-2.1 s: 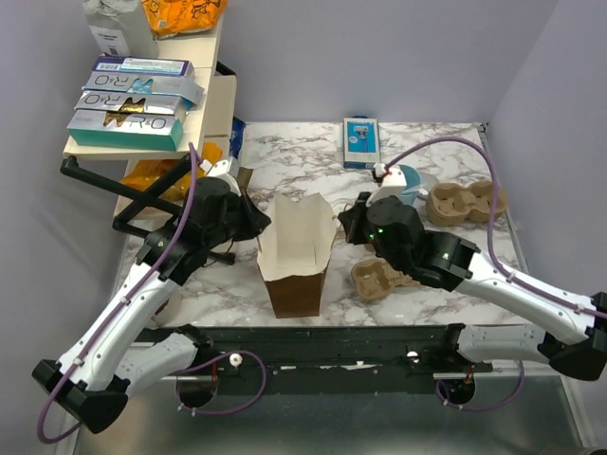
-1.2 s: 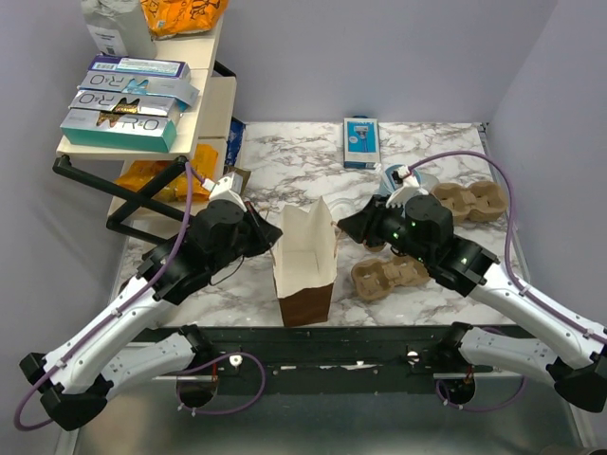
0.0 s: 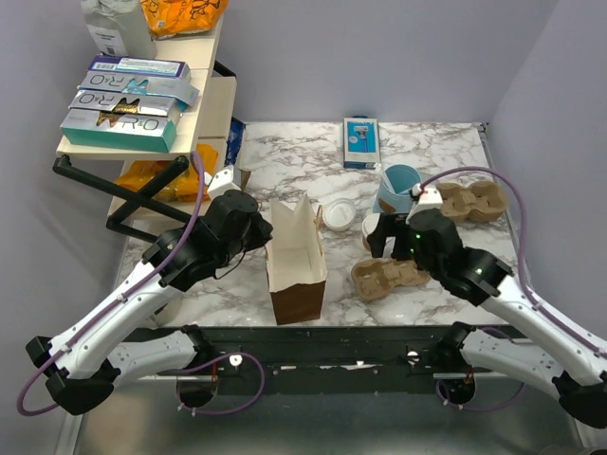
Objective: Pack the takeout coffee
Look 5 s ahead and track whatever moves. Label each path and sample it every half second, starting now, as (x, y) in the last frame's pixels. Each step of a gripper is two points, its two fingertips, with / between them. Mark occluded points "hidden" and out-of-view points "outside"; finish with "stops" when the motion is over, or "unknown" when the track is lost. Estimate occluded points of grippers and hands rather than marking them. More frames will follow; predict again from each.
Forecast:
cardboard cup carrier: (391, 274) (391, 274) (391, 274) (393, 264) (382, 260) (350, 275) (354, 331) (369, 334) stops
robot's left gripper: (270, 226)/(270, 226) (270, 226)/(270, 226) (271, 225)/(271, 225) (271, 226)/(271, 226) (280, 225)/(280, 225) stops
robot's right gripper: (371, 236)/(403, 235) (375, 267)/(406, 264) (378, 274)/(402, 272) (388, 269)/(399, 269) (383, 223)/(391, 217) (344, 237)/(339, 219) (318, 222)/(322, 208) (352, 267)/(373, 254) (363, 306)/(389, 305) (362, 322)/(390, 332) (364, 321)/(378, 328)

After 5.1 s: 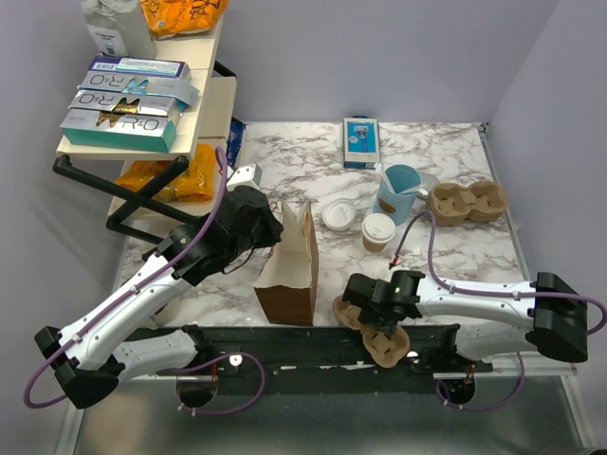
brown paper bag: (289, 268) (290, 268) (292, 268) (296, 263) (299, 256) (302, 256) (303, 254) (306, 253) (312, 254) (310, 256) (307, 260)
cardboard cup carrier: (371, 330) (373, 270) (345, 216) (284, 259) (297, 269) (301, 264) (307, 264) (309, 258) (314, 251) (314, 256) (308, 263)
robot's left gripper: (281, 227)/(281, 227) (280, 227)/(280, 227) (283, 227)/(283, 227) (282, 220)/(282, 220) (295, 219)/(295, 219) (293, 218)/(293, 218) (300, 219)/(300, 219) (305, 221)/(305, 221) stops
robot's right gripper: (365, 320)/(378, 326) (376, 265)/(387, 269) (354, 207)/(363, 199) (297, 261)/(296, 245) (308, 266)/(307, 251) (311, 263)/(309, 252) (320, 267)/(319, 256) (320, 253)/(322, 244) (326, 245)/(327, 235) (328, 245)/(329, 236) (320, 254)/(328, 222)

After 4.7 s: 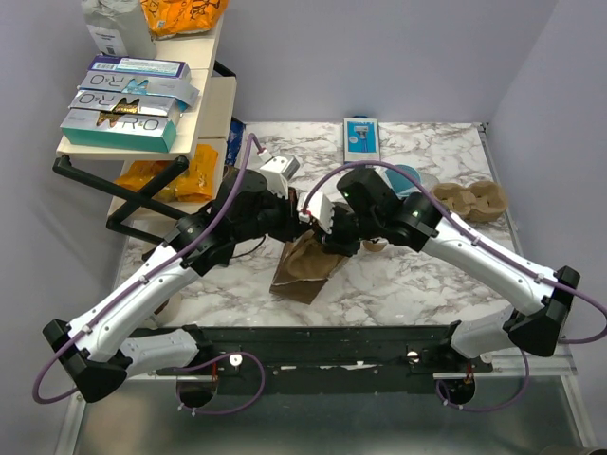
brown paper bag: (308, 258) (306, 262) (306, 258) (296, 253) (294, 246) (296, 229) (295, 225) (301, 232) (309, 236) (315, 242) (318, 249)
cardboard cup carrier: (310, 258) (307, 266) (307, 272) (293, 264) (286, 258) (287, 238) (286, 226) (294, 228) (304, 236) (312, 247) (321, 255)
robot's left gripper: (313, 223)/(313, 223) (310, 221)/(310, 221) (296, 219)/(296, 219) (283, 210)/(283, 210) (282, 208)/(282, 208) (274, 199)/(274, 199) (282, 212)/(282, 212) (280, 226)/(287, 227) (271, 206)/(299, 218) (255, 207)/(285, 217) (247, 206)/(279, 211)
robot's right gripper: (325, 249)/(326, 239) (321, 249)/(332, 215) (340, 200)/(372, 177) (312, 218)/(342, 203) (317, 224)/(331, 218) (327, 209)/(327, 209) (324, 213)/(324, 213) (330, 223)/(330, 223) (318, 206)/(318, 206) (311, 219)/(311, 219) (315, 219)/(315, 219)

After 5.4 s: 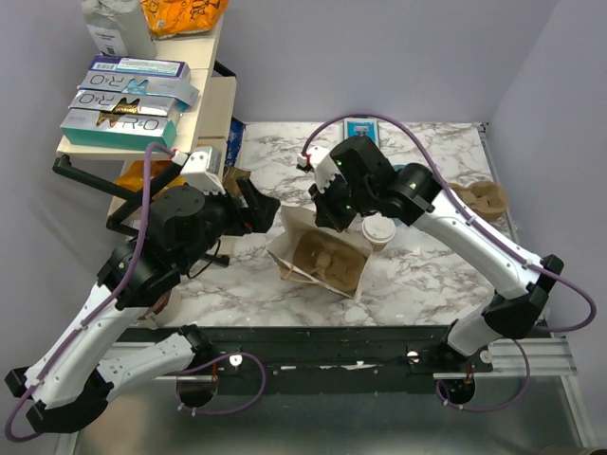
robot's left gripper: (244, 201)/(278, 201) (258, 195)/(292, 192) (277, 209)/(297, 209) (289, 208)/(289, 208) stops
robot's right gripper: (318, 222)/(318, 222) (315, 214)/(335, 194) (327, 218)/(333, 209) (308, 242)/(309, 240) (318, 256)/(319, 255) (325, 246)/(327, 242) (324, 256)/(324, 255) (329, 267)/(329, 267) (336, 279)/(336, 279) (337, 285)/(337, 285) (334, 277)/(334, 277)

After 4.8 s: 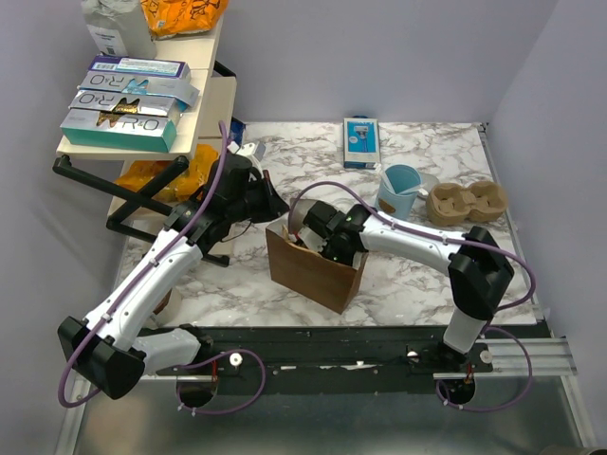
brown paper bag: (315, 256) (317, 253) (317, 256) (317, 256) (317, 254) (315, 254) (317, 251) (312, 243) (309, 242) (300, 228) (287, 229)
cardboard cup carrier: hidden (317, 264) hidden hidden (317, 264) hidden (317, 264) (314, 254) (313, 251) (301, 228) (284, 219)
robot's left gripper: (289, 207)/(289, 207) (290, 206)/(290, 206) (292, 205)/(292, 205) (292, 203)/(292, 203) (291, 204)/(291, 204) (290, 203)/(290, 203) (291, 203)/(291, 203) (283, 201)/(283, 201) (283, 199)/(283, 199) (272, 190)/(272, 190) (266, 214)/(266, 214)
robot's right gripper: (339, 285)/(339, 285) (317, 258)/(317, 258) (312, 266)/(312, 266) (311, 263)/(311, 263) (312, 252)/(312, 252) (317, 273)/(317, 273) (312, 240)/(317, 236) (326, 212)/(352, 187) (328, 231)/(331, 227) (315, 220)/(315, 220) (305, 234)/(305, 234)

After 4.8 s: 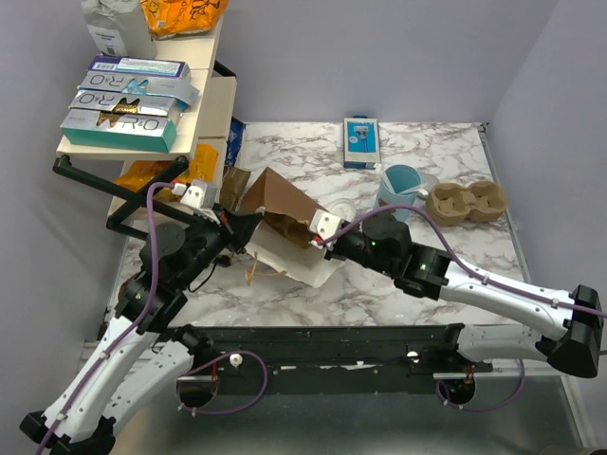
brown paper bag: (290, 228) (283, 230) (288, 237) (293, 236) (291, 241) (288, 227) (280, 218) (278, 237) (277, 257) (281, 263) (288, 261)
cardboard cup carrier: (287, 219) (278, 219) (285, 231) (294, 243) (293, 246) hidden hidden hidden (282, 266) (285, 268) (290, 269)
robot's left gripper: (261, 212)/(261, 212) (267, 216)/(267, 216) (260, 229)/(260, 229) (252, 237)/(252, 237) (249, 237)/(251, 237) (222, 238)/(246, 245) (223, 236)/(248, 238) (223, 236)/(250, 236) (223, 230)/(250, 227) (223, 233)/(251, 228) (224, 241)/(255, 232)
robot's right gripper: (311, 229)/(311, 229) (306, 230)/(306, 230) (296, 238)/(311, 212) (328, 221)/(365, 209) (332, 230)/(335, 229) (308, 178)/(308, 178) (285, 202)/(285, 202) (289, 193)/(289, 193) (293, 206)/(293, 206) (297, 227)/(319, 199) (318, 215)/(347, 194)

